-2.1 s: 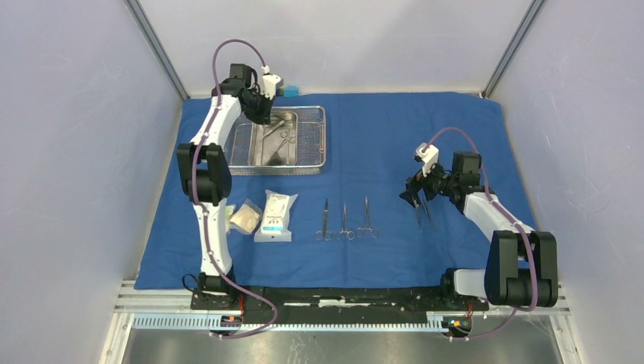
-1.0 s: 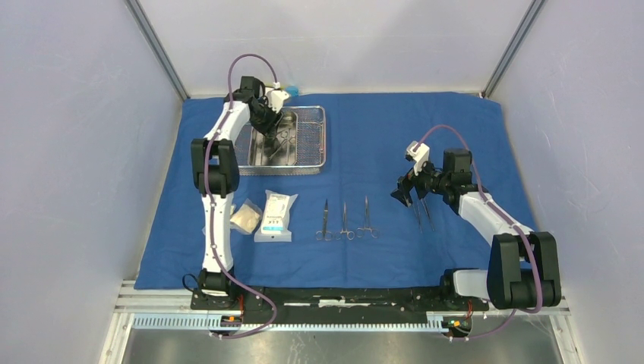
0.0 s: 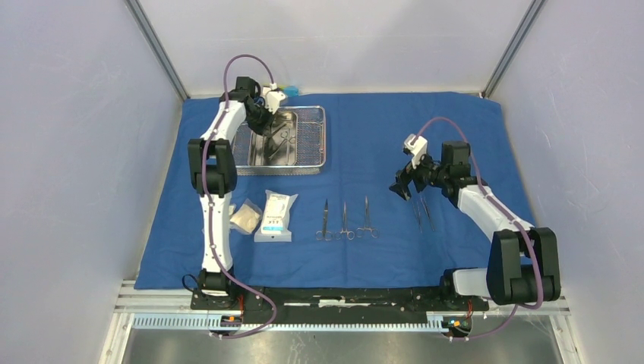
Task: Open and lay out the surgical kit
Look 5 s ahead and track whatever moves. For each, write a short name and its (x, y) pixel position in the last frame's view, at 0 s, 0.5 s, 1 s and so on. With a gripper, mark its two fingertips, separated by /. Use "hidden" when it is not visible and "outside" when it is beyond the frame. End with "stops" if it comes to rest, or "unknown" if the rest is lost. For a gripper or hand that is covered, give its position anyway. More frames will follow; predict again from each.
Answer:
steel tweezers: (274, 128) (278, 131) (294, 153) (312, 172) (323, 189) (331, 191) (333, 191) stops
robot's left gripper: (270, 135)/(270, 135) (274, 124)/(274, 124) (303, 155)/(303, 155) (299, 177)/(299, 177) (300, 189)/(300, 189) (309, 192)/(309, 192) (312, 193)/(312, 193) (313, 195)/(313, 195) stops
robot's right gripper: (389, 187)/(405, 167) (374, 168)/(389, 147) (363, 164)/(374, 142) (345, 184)/(350, 163) (327, 192)/(330, 175) (321, 196)/(322, 185) (321, 201)/(321, 192) (321, 206)/(321, 199) stops

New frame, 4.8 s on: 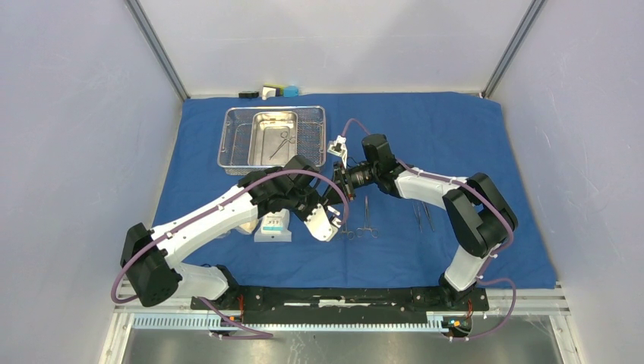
steel tweezers: (336, 191) (337, 190) (359, 186) (403, 184) (434, 201) (439, 209) stops
robot's left gripper: (315, 198)/(315, 198) (318, 189)/(310, 199) (316, 154)/(312, 174) (299, 127)/(311, 155) (300, 130)/(316, 156) (304, 132)/(319, 159) stops
robot's right gripper: (319, 205)/(319, 203) (323, 201)/(323, 200) (356, 189)/(356, 189) (405, 187)/(405, 187) (434, 199)/(434, 199) (439, 210)/(439, 210) stops

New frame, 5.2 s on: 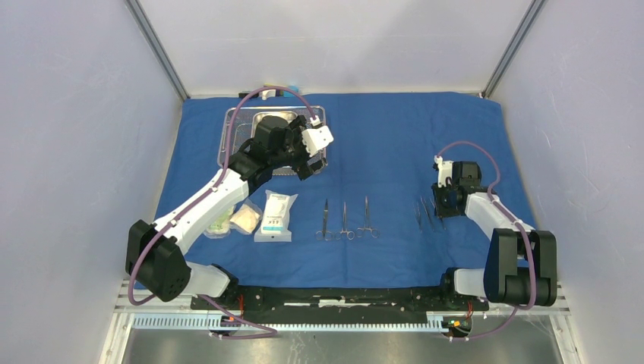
robot's left gripper: (308, 136)/(321, 163) (308, 137)/(321, 163) (308, 137)/(321, 163) (308, 137)/(321, 163) (308, 137)/(321, 163) (305, 137)/(319, 163) (273, 124)/(296, 137) (273, 127)/(297, 138) stops
robot's right gripper: (436, 213)/(440, 212) (436, 213)/(441, 212) (437, 212)/(441, 212) (437, 212)/(442, 212) (436, 210)/(442, 209) (433, 203)/(443, 202) (434, 170)/(452, 166) (446, 209)/(462, 201) (448, 225)/(463, 215) stops

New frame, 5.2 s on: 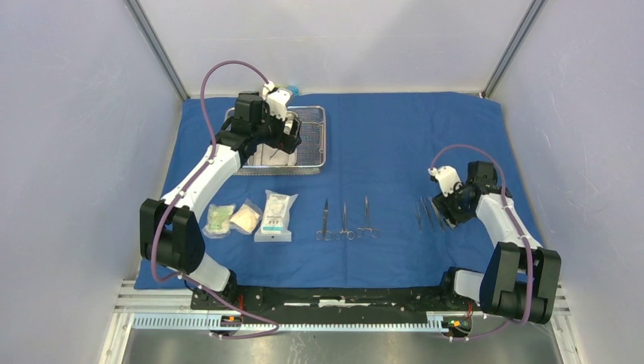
robot's right gripper: (446, 222)/(459, 213) (434, 202)/(445, 194) (430, 197)/(437, 193) (428, 197)/(434, 193) (429, 198)/(435, 194) (430, 200)/(436, 197) (431, 201)/(435, 198) (433, 201)/(436, 198) (435, 201)/(438, 199) stops

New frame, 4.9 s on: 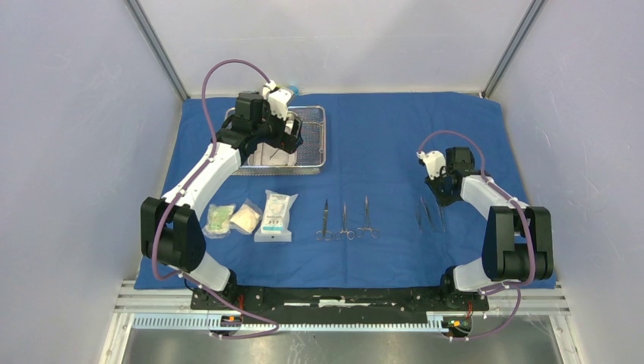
robot's right gripper: (438, 202)/(442, 200) (439, 202)/(443, 200) (439, 201)/(444, 199) (440, 202)/(445, 199) (441, 202)/(445, 199) (440, 197)/(445, 194) (435, 180)/(447, 174) (423, 193)/(433, 186) (422, 196)/(431, 190) (423, 198)/(430, 193) (424, 199)/(429, 196)

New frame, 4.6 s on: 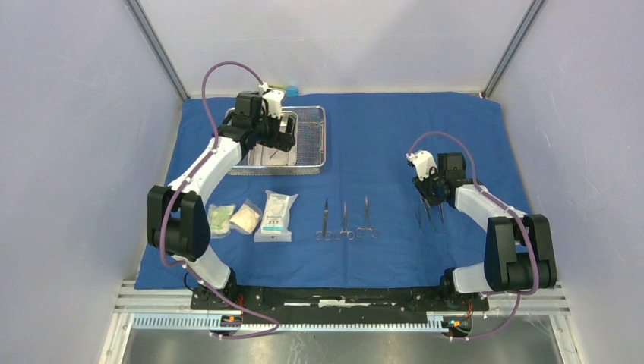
robot's right gripper: (424, 199)/(430, 194) (424, 199)/(429, 196) (426, 200)/(429, 197) (425, 201)/(430, 197) (425, 200)/(431, 196) (426, 200)/(431, 196) (426, 200)/(432, 196) (425, 196)/(431, 192) (420, 177)/(432, 169) (410, 167)/(422, 158) (409, 172)/(420, 162)

